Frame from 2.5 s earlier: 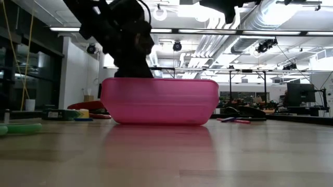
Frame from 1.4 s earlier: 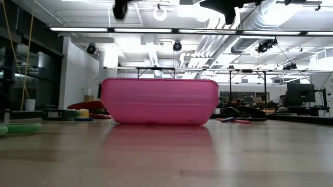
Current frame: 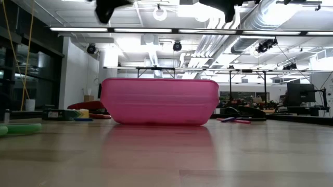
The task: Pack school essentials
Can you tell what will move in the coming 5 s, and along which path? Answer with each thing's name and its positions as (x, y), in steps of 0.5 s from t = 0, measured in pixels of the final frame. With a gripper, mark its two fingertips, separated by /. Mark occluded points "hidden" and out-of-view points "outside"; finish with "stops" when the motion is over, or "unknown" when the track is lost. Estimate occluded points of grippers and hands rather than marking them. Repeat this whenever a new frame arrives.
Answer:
green-handled scissors: (18, 129) (18, 129) (18, 129) (15, 130) (22, 116) (69, 48) (120, 6) (145, 6) (154, 18) (161, 43) (166, 65)
robot's left gripper: (134, 1)/outside (58, 96)/(50, 92) (40, 121)/(26, 116) (40, 135)/(28, 136) (41, 122)/(40, 122) (92, 44)/(92, 44) outside outside outside (163, 36)/(163, 36) (176, 74)/(176, 74)

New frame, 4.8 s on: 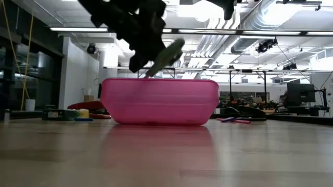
pink plastic pencil box: (159, 102) (156, 105) (156, 109) stops
green-handled scissors: (165, 58) (167, 76) hidden hidden hidden hidden hidden hidden hidden hidden hidden
robot's left gripper: (173, 63)/(173, 63) (177, 84)/(177, 83) (177, 87)/(178, 84) (176, 55)/(178, 44) outside outside stops
robot's right gripper: outside outside outside outside outside outside outside (218, 64)/(225, 69) (224, 97)/(224, 98) (231, 117)/(226, 115) (231, 120)/(225, 119)

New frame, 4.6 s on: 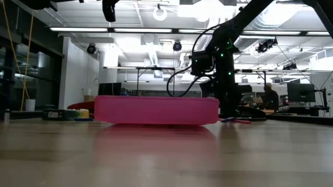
purple crayon: (228, 119) (228, 119) (228, 119) (227, 120) (216, 87) (208, 50) (199, 16) (192, 27) (175, 65) hidden hidden
robot's left gripper: outside outside outside outside outside outside outside outside stops
robot's right gripper: (231, 117)/(225, 115) (231, 122)/(225, 121) (231, 123)/(225, 122) (229, 121)/(226, 121) (216, 87)/(215, 89) (204, 46)/(204, 50) (196, 10)/(196, 14) (196, 11)/(196, 15) (171, 48)/(171, 51) (165, 101)/(165, 104) (179, 111)/(179, 115)

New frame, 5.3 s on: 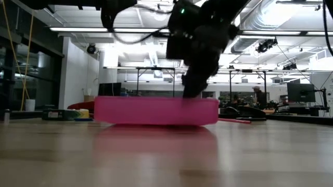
pink pencil: (234, 121) (234, 121) (234, 121) (234, 121) (234, 121) (234, 121) (228, 108) (215, 76) (202, 44) (192, 17) (188, 10)
robot's right gripper: (186, 97)/(184, 104) (196, 43)/(196, 52) (202, 9)/(202, 18) (202, 10)/(202, 20) (243, 93)/(251, 96) (235, 117)/(244, 119) (242, 125)/(247, 126) (246, 126)/(246, 126) (216, 73)/(216, 73) (192, 10)/(192, 11) (190, 7)/(190, 7)

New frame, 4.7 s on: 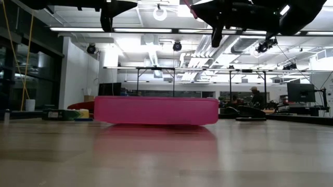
pink pencil: (189, 7) (186, 11) (170, 70) (164, 93) hidden hidden hidden hidden hidden hidden hidden
robot's left gripper: (137, 3)/outside (137, 3)/outside (137, 3)/outside (137, 3)/outside (137, 3)/outside (137, 3)/outside (137, 3)/outside outside (128, 33)/(131, 27) (91, 99)/(95, 98) (89, 117)/(90, 118)
robot's right gripper: (190, 9)/(190, 9) (189, 13)/(189, 13) (186, 75)/(186, 75) (189, 96)/(189, 96) (190, 95)/(188, 100) (198, 44)/(197, 51) outside/(202, 5) outside/(199, 5) outside/(199, 8) (200, 5)/(199, 14) (200, 6)/(199, 15)

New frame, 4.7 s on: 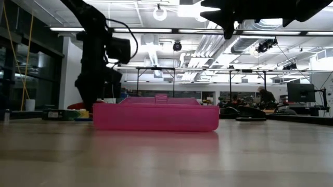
blue crayon: (83, 119) (83, 119) (86, 113) (95, 96) (108, 60) (125, 11) (128, 1) (137, 8) (131, 99) hidden hidden
robot's left gripper: (89, 109)/(92, 109) (90, 120)/(92, 120) (84, 120)/(85, 120) (82, 114)/(82, 114) (130, 39)/(131, 36) outside outside (139, 7)/(138, 1) (138, 95)/(137, 93) (134, 114)/(133, 113) (135, 91)/(133, 86)

